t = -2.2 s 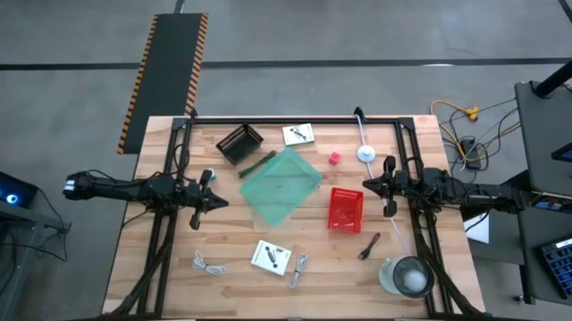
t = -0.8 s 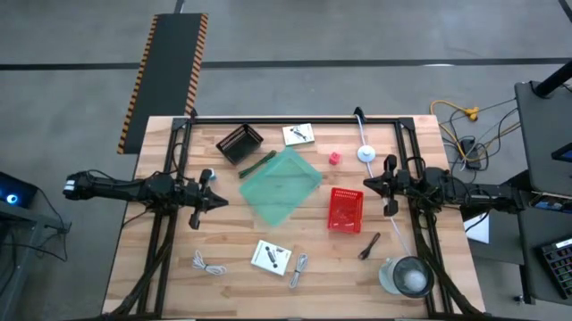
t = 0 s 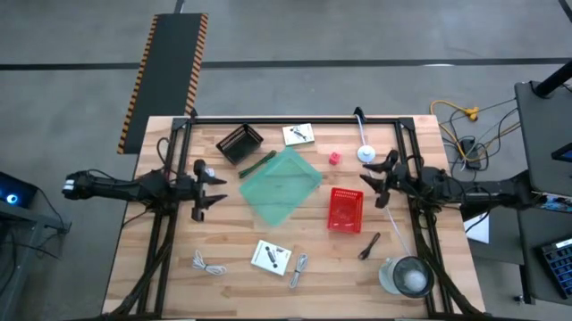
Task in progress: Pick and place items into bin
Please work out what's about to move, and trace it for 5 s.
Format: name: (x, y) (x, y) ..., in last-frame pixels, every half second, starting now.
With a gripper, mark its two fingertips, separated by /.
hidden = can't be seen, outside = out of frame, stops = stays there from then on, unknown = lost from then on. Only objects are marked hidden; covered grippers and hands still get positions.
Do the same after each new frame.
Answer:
robot's left gripper: (229, 184)/(229, 196) (226, 174)/(227, 187) (230, 177)/(231, 190) (232, 178)/(233, 191) (231, 174)/(233, 187) (241, 175)/(243, 188) (247, 174)/(249, 187) stops
robot's right gripper: (359, 173)/(361, 165) (356, 169)/(361, 158) (351, 170)/(356, 158) (348, 169)/(353, 159) (342, 164)/(348, 154) (340, 159)/(346, 149) (346, 153)/(353, 145) (340, 152)/(347, 144) (333, 154)/(340, 146) (329, 162)/(339, 149) (330, 164)/(341, 151)

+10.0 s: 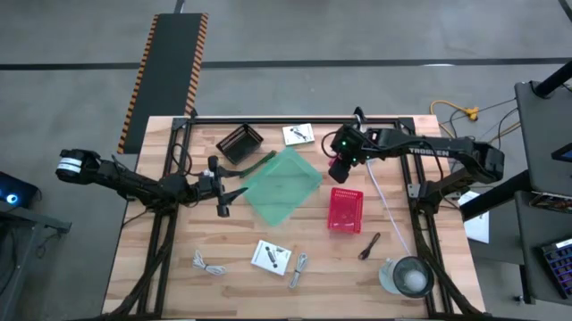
small pink bottle: (334, 161) (336, 171) (338, 177) (339, 183) (341, 188) hidden hidden hidden hidden hidden hidden
robot's right gripper: (334, 165)/(337, 160) (333, 175)/(337, 170) (335, 180)/(338, 174) (338, 187)/(341, 181) (340, 193)/(343, 187) (341, 198)/(343, 191) (339, 199)/(341, 192) (340, 200)/(341, 193) (339, 201)/(340, 194) stops

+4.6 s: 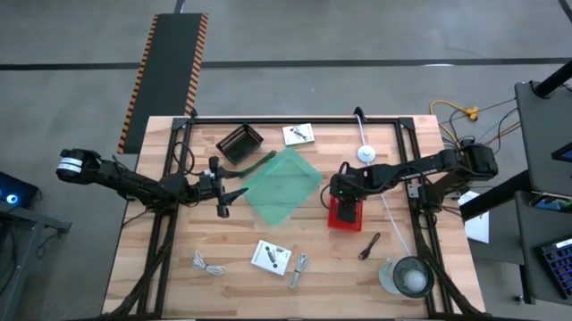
robot's right gripper: (339, 205)/(341, 198) (340, 205)/(342, 197) (337, 206)/(340, 195) (337, 208)/(340, 196) (344, 232)/(343, 219) (363, 256)/(358, 241) (366, 256)/(361, 243) (366, 256)/(360, 245) (363, 255)/(357, 246) (365, 254)/(360, 246) (367, 257)/(362, 249)

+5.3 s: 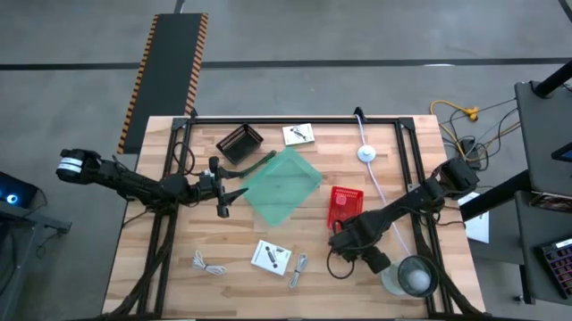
bundled black cable: hidden hidden hidden hidden (376, 250) hidden (332, 243) (321, 224) (319, 214) (317, 204) (316, 198)
robot's left gripper: (246, 174)/(248, 187) (246, 174)/(248, 187) (246, 174)/(248, 187) (246, 174)/(248, 187) (246, 174)/(248, 187) (246, 174)/(248, 187) (246, 174)/(248, 187) (246, 174)/(248, 187) (246, 174)/(248, 187) (262, 181)/(264, 195) (296, 194)/(296, 208)
robot's right gripper: (366, 256)/(362, 249) (365, 258)/(360, 252) (368, 257)/(363, 251) (367, 254)/(366, 253) (364, 255)/(364, 255) (343, 258)/(343, 258) (324, 244)/(324, 244) (319, 219)/(319, 219) (321, 209)/(321, 209) (318, 194)/(318, 194) (318, 197)/(318, 197)

